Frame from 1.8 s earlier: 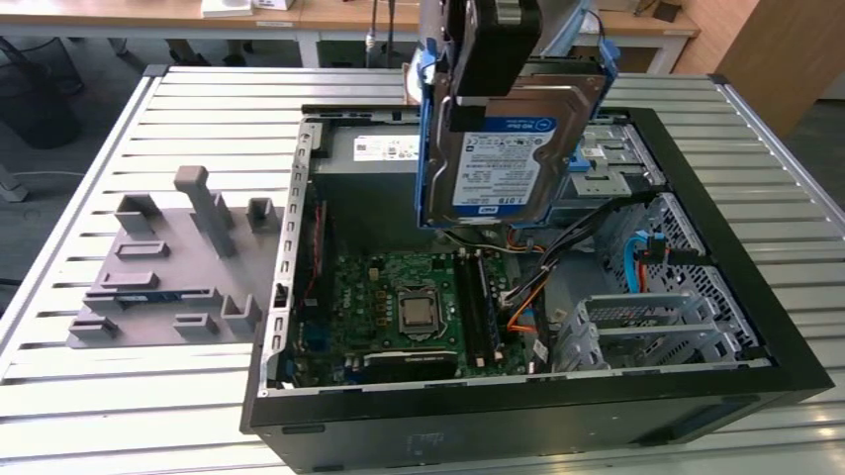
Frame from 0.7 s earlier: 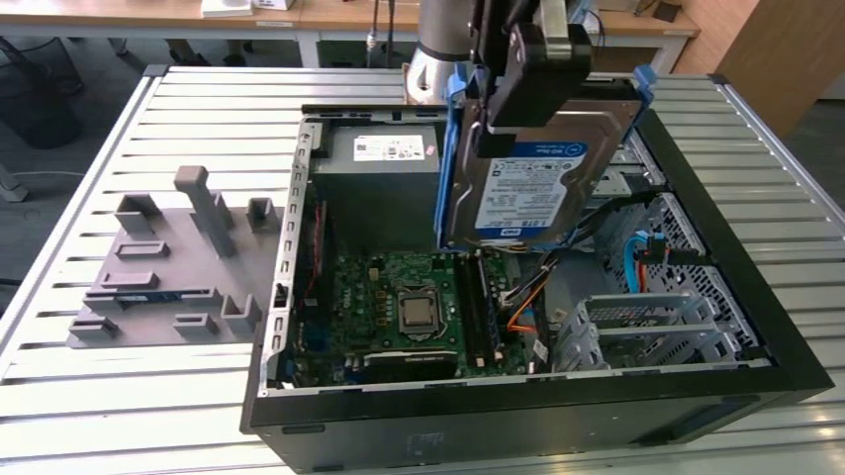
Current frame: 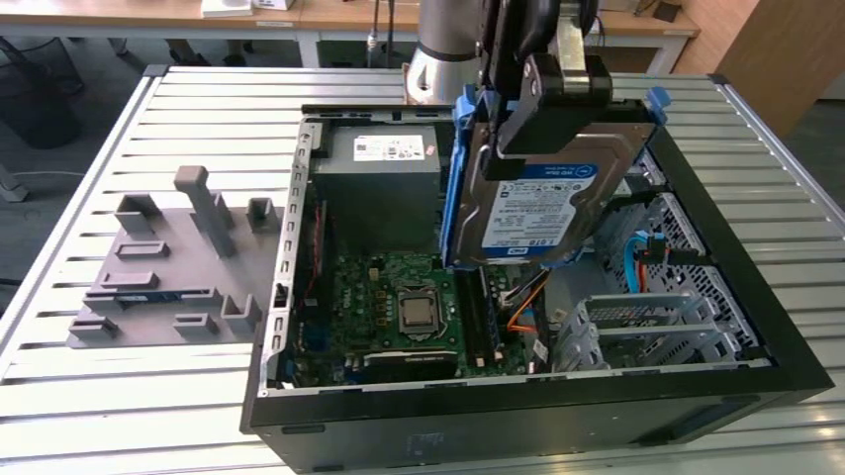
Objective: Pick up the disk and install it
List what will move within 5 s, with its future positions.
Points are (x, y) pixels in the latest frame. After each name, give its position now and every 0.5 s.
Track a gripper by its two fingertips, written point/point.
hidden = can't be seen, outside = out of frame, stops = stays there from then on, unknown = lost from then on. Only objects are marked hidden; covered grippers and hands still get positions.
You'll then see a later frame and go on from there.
hard drive in blue caddy: (547, 185) (556, 195) (568, 203) (580, 210) (588, 217) (602, 222) (619, 222) (633, 223) (644, 226) (654, 229) (665, 233)
black two-finger gripper: (502, 177)/(498, 154) (509, 189)/(505, 167) (522, 197)/(517, 175) (536, 204)/(531, 181) (545, 213)/(538, 189) (560, 219)/(553, 195) (584, 221)/(576, 197) (602, 223)/(592, 199) (614, 226)/(605, 202) (627, 230)/(617, 206) (639, 234)/(629, 210)

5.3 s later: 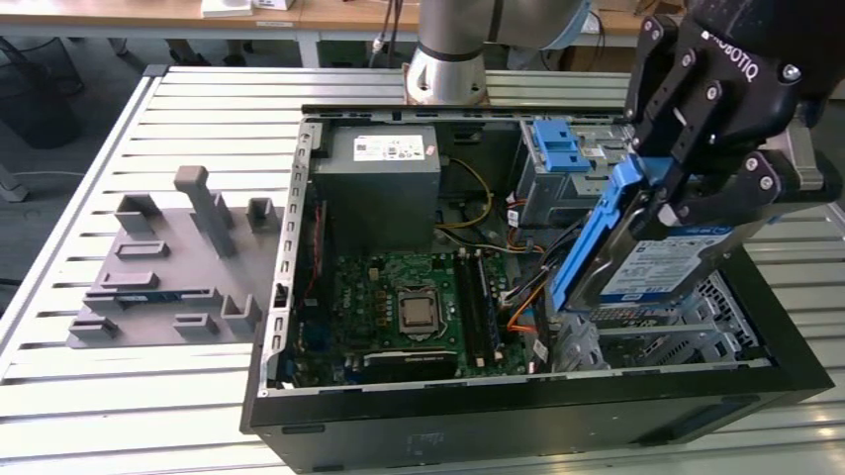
hard drive in blue caddy: (671, 235) (685, 237) (696, 239) (706, 243) (710, 246) (709, 248) (706, 251) (703, 254) (702, 256) stops
black two-finger gripper: (647, 236)/(636, 212) (663, 239)/(652, 215) (677, 242)/(666, 218) (690, 244)/(678, 221) (695, 247)/(683, 223) (695, 250)/(683, 226) (693, 253)/(681, 229) (691, 255)/(679, 232) (690, 257)/(678, 235) stops

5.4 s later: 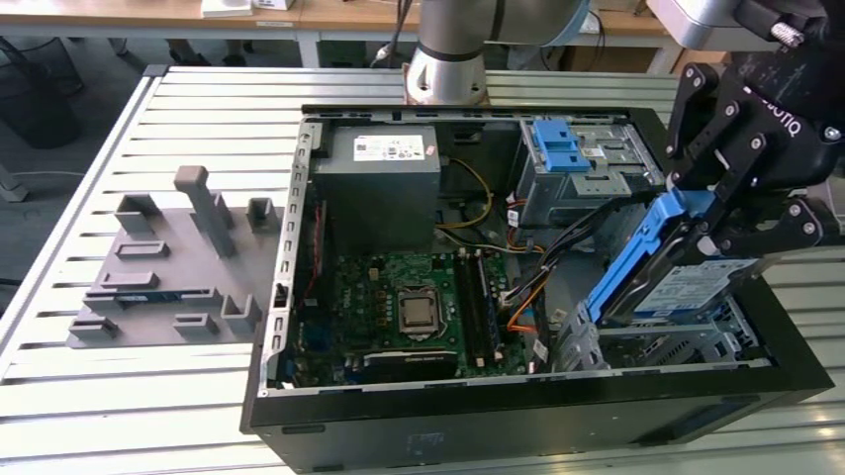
black two-finger gripper: (685, 263)/(673, 240) (683, 264)/(671, 242) (682, 266)/(670, 243) (681, 267)/(669, 244) (681, 268)/(669, 245) (680, 270)/(668, 247) (678, 271)/(666, 249) (676, 273)/(664, 251) stops

